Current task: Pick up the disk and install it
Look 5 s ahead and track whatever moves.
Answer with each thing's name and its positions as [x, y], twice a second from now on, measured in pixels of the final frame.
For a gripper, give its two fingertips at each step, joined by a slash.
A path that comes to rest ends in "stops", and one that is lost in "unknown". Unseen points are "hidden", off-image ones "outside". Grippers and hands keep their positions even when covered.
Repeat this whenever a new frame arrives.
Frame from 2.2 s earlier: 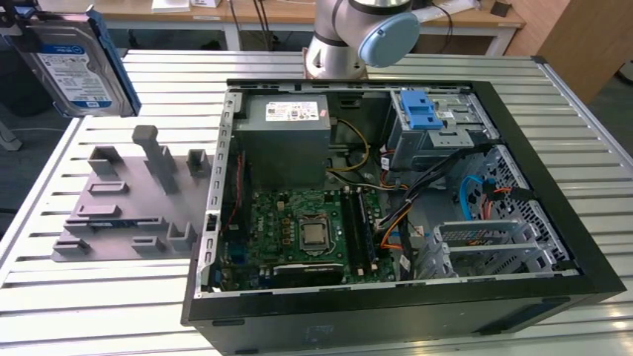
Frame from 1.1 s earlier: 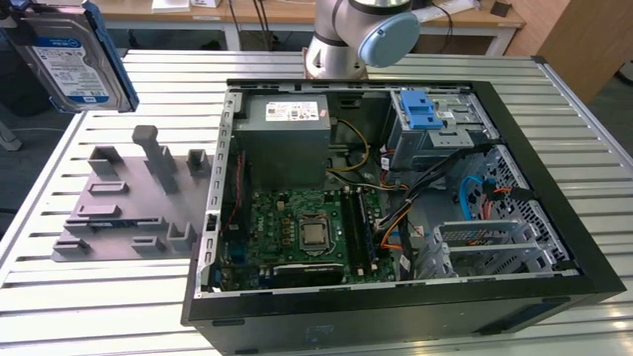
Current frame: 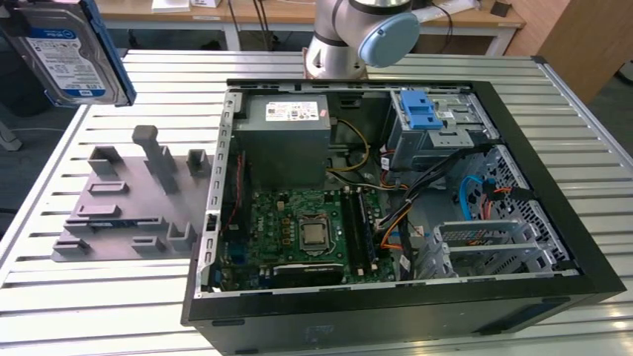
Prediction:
hard disk in blue caddy: [69, 52] [67, 49] [64, 44] [61, 39] [60, 38] [60, 38] [60, 41] [60, 42] [60, 40] [58, 35] [58, 32]
gripper: [37, 29]/[26, 40] [34, 24]/[22, 35] [30, 19]/[19, 30] [27, 13]/[15, 24] [25, 10]/[13, 21] [25, 12]/[13, 23] [25, 14]/[12, 26] [24, 17]/[12, 29] [23, 13]/[11, 25] [20, 6]/[7, 17] [19, 2]/[6, 14]

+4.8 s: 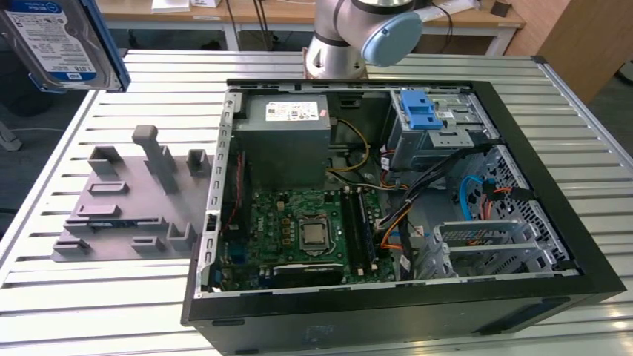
hard disk in blue caddy: [57, 32] [59, 32] [62, 34] [65, 37] [68, 40] [72, 42] [77, 44] [83, 46] [88, 48] [93, 51] [98, 53]
gripper: [18, 3]/[5, 14] [22, 3]/[9, 14] [23, 5]/[10, 17] [25, 8]/[12, 20] [28, 11]/[15, 23] [32, 13]/[19, 25] [37, 15]/[24, 27] [42, 17]/[29, 30] [48, 19]/[36, 32] [55, 20]/[43, 33] [61, 21]/[49, 34]

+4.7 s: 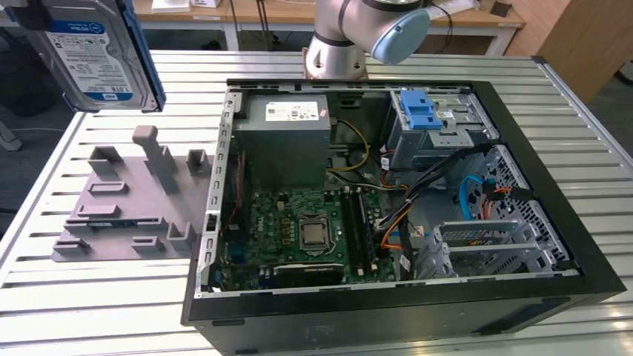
hard disk in blue caddy: [95, 51] [101, 53] [106, 54] [114, 55] [121, 57] [127, 58] [133, 59] [140, 60] [146, 61] [153, 62] [160, 63]
gripper: [57, 20]/[45, 34] [63, 21]/[51, 35] [69, 22]/[58, 36] [76, 23]/[65, 37] [84, 25]/[73, 38] [91, 26]/[80, 39] [97, 27]/[86, 40] [103, 28]/[93, 41] [110, 29]/[101, 43] [117, 30]/[108, 44] [125, 31]/[116, 45]

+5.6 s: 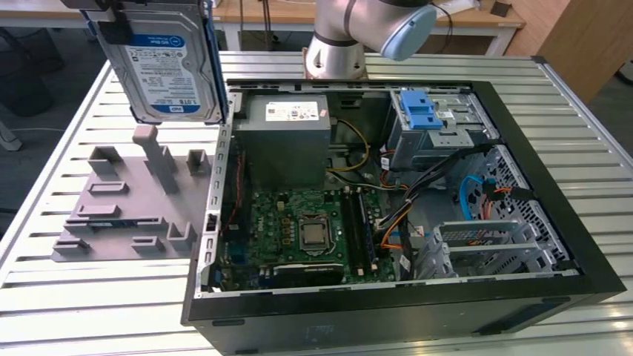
hard disk in blue caddy: [167, 64] [173, 65] [180, 66] [186, 67] [193, 67] [198, 68] [204, 69] [211, 69] [217, 70] [222, 71] [228, 72]
gripper: [133, 32]/[124, 46] [139, 33]/[131, 47] [145, 34]/[138, 48] [152, 35]/[145, 49] [159, 36]/[151, 50] [165, 36]/[159, 51] [172, 37]/[165, 51] [178, 38]/[172, 52] [184, 38]/[179, 53] [190, 39]/[185, 53] [196, 40]/[191, 54]

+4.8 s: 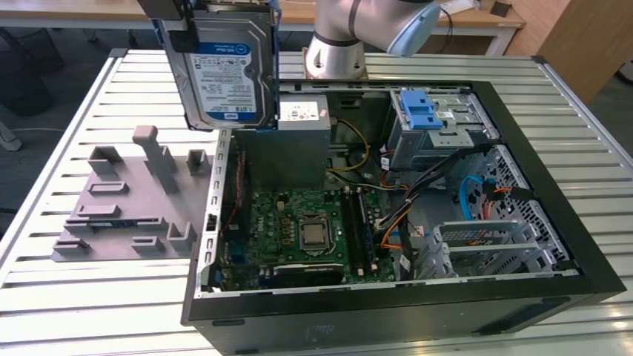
hard disk in blue caddy: [226, 71] [232, 72] [239, 74] [246, 75] [253, 76] [260, 78] [268, 79] [276, 80] [284, 81] [292, 82] [300, 83]
gripper: [194, 39]/[189, 54] [200, 40]/[195, 55] [207, 42]/[202, 56] [214, 43]/[210, 58] [221, 44]/[218, 59] [229, 45]/[226, 60] [237, 47]/[235, 62] [246, 48]/[243, 63] [254, 49]/[252, 64] [263, 50]/[261, 66] [270, 51]/[269, 67]

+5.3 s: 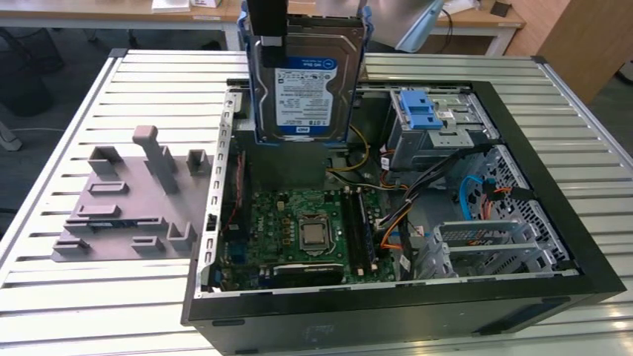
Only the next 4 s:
hard disk in blue caddy: [305, 84] [310, 86] [315, 87] [320, 89] [325, 90] [332, 92] [340, 95] [348, 97] [357, 100]
gripper: [275, 52]/[274, 67] [283, 53]/[282, 68] [287, 54]/[287, 70] [290, 56]/[289, 72] [294, 58]/[295, 74] [302, 59]/[302, 75] [310, 62]/[311, 78] [320, 64]/[322, 81] [326, 66]/[328, 83]

